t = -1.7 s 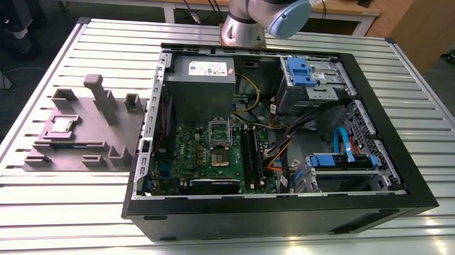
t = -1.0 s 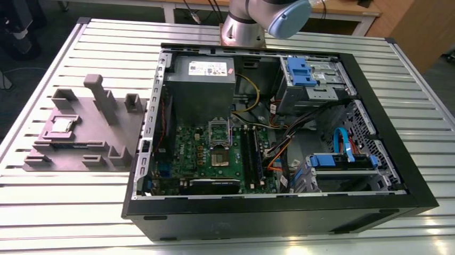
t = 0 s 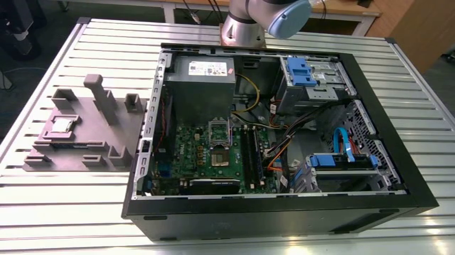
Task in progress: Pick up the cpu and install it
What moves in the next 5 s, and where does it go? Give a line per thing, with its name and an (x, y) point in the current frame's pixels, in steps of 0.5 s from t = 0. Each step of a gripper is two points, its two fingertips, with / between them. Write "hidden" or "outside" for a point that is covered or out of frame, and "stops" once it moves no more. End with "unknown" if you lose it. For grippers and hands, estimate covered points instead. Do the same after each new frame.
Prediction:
gripper: (26, 57)/outside (26, 57)/outside (27, 57)/outside (29, 60)/outside (31, 63)/outside (31, 64)/outside (32, 64)/outside (32, 65)/outside (33, 65)/outside (33, 66)/outside (35, 69)/(1, 68)

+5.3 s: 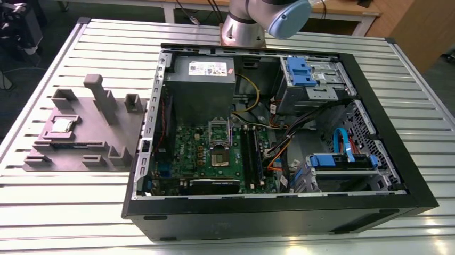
gripper: (36, 69)/(1, 68) (36, 70)/(2, 69) (37, 71)/(3, 70) (39, 73)/(5, 72) (40, 76)/(7, 75) (41, 77)/(8, 76) (42, 78)/(9, 77) (43, 79)/(10, 78) (43, 79)/(10, 78) stops

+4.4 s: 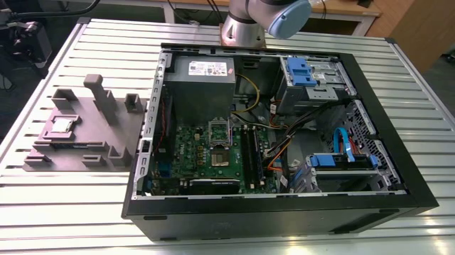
gripper: (45, 81)/(12, 80) (45, 81)/(12, 81) (45, 82)/(13, 81) (46, 83)/(13, 83) (47, 84)/(15, 84) (48, 86)/(17, 86) (49, 87)/(17, 87) (50, 88)/(18, 87) stops

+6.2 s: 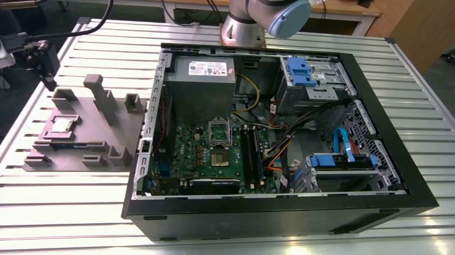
gripper: (54, 94)/(23, 93) (55, 97)/(25, 97) (58, 101)/(28, 100) (58, 102)/(29, 102) (59, 103)/(29, 102) (59, 103)/(30, 103) (60, 105)/(31, 104) stops

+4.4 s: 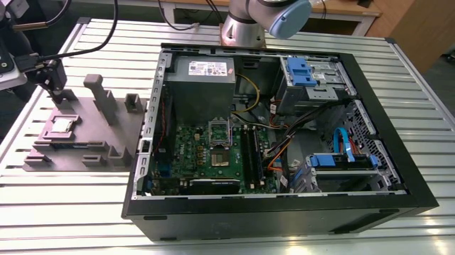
gripper: (61, 106)/(32, 105) (61, 106)/(32, 106) (61, 106)/(32, 106) (61, 106)/(32, 106) (62, 107)/(33, 107) (63, 112)/(34, 112) (65, 114)/(37, 114) (67, 117)/(39, 117) (69, 120)/(41, 120) (71, 122)/(43, 123) (73, 125)/(46, 125)

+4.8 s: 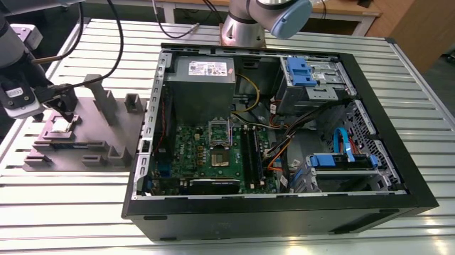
gripper: (72, 124)/(45, 124) (74, 126)/(47, 126) (74, 127)/(47, 127) (75, 128)/(49, 128) (76, 129)/(51, 129) (77, 131)/(52, 131) stops

